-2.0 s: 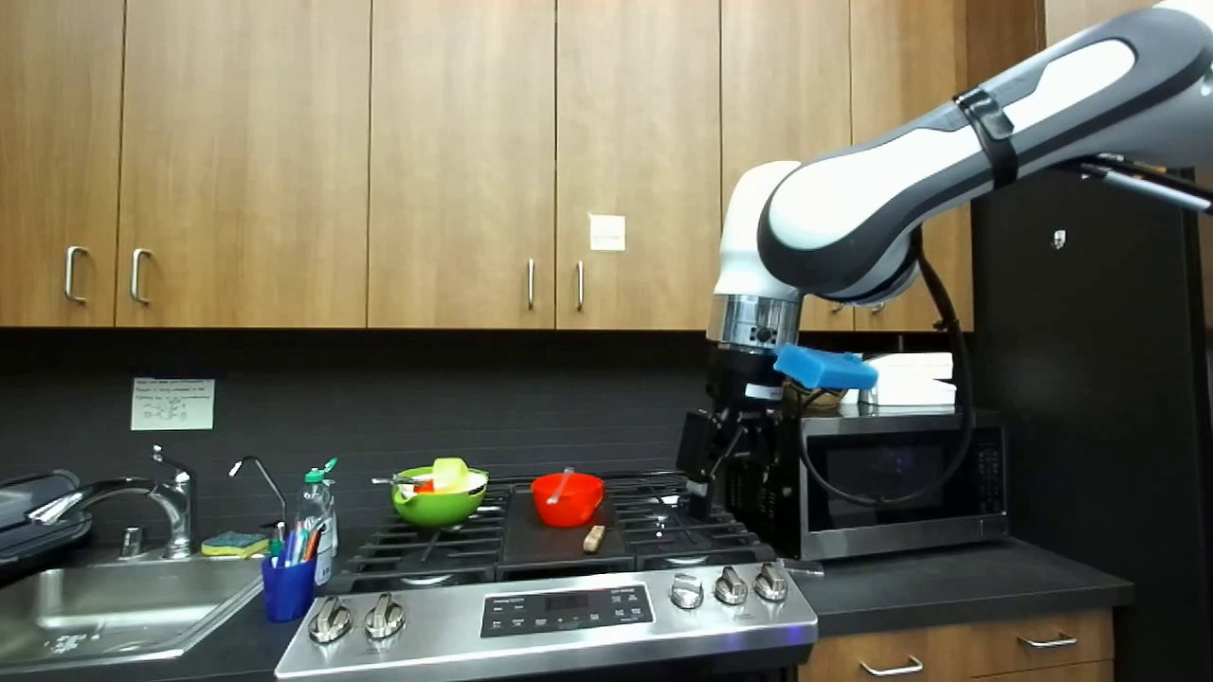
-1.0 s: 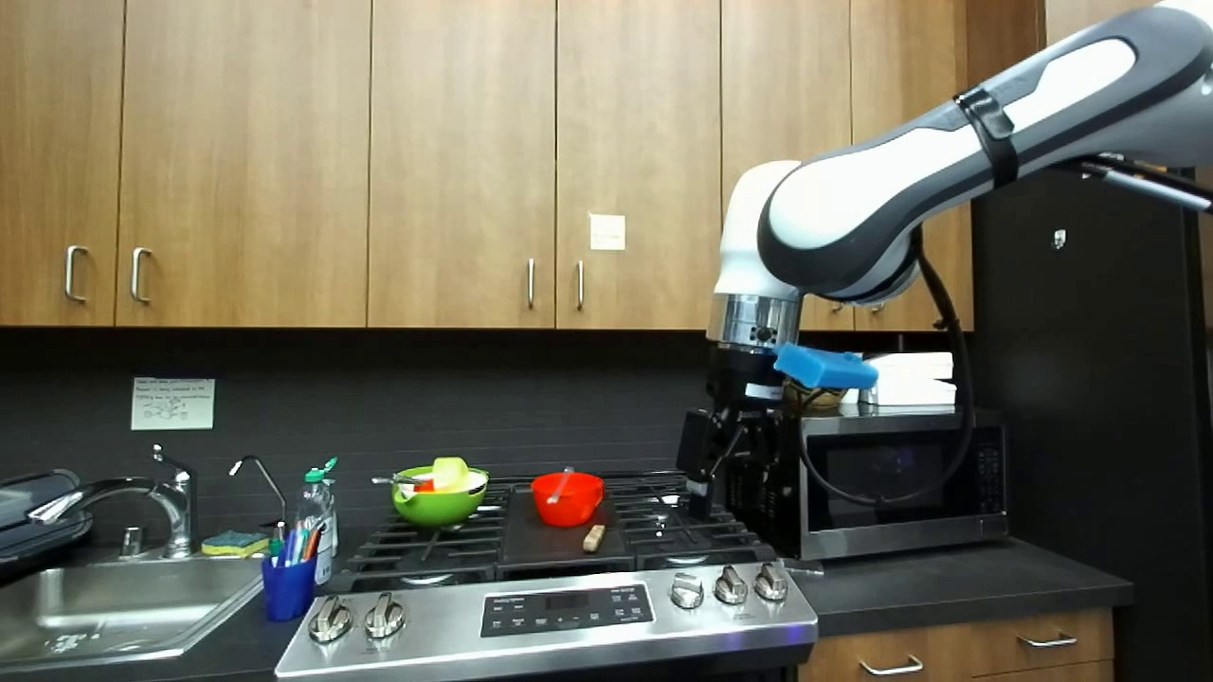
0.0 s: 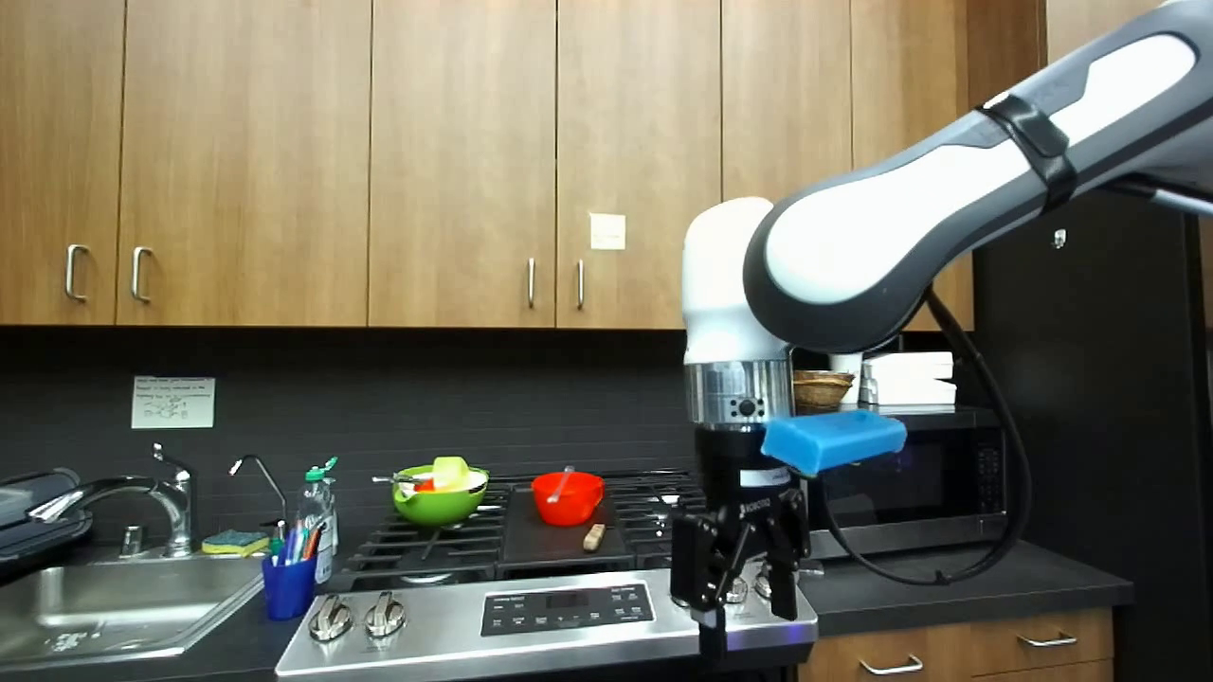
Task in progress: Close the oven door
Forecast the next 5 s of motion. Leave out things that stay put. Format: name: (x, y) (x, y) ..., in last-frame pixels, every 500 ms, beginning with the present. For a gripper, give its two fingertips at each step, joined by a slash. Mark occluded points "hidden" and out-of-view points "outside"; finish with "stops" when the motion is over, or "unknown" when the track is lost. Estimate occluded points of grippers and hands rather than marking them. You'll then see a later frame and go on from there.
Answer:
gripper: (778, 614)/(715, 651) (824, 677)/outside outside outside outside outside outside outside outside outside outside

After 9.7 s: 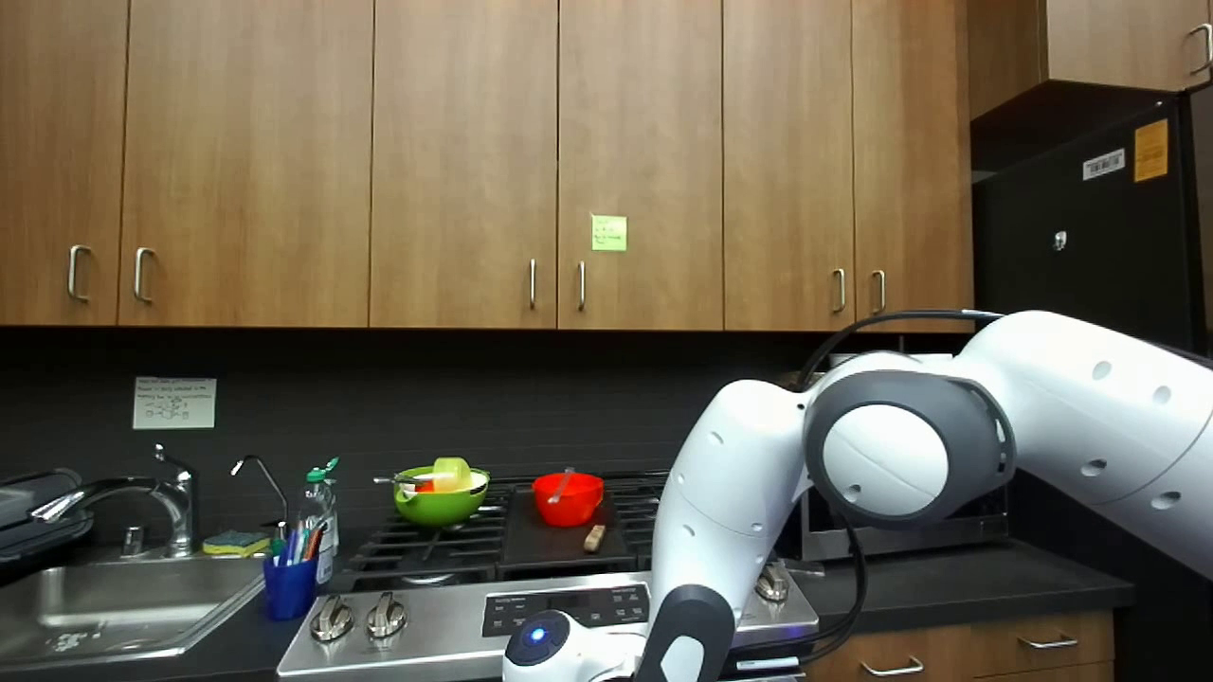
gripper: outside outside outside outside outside (601, 619)/(565, 677) (659, 595)/(629, 649) (716, 573)/(695, 636) (713, 504)/(692, 560) stops

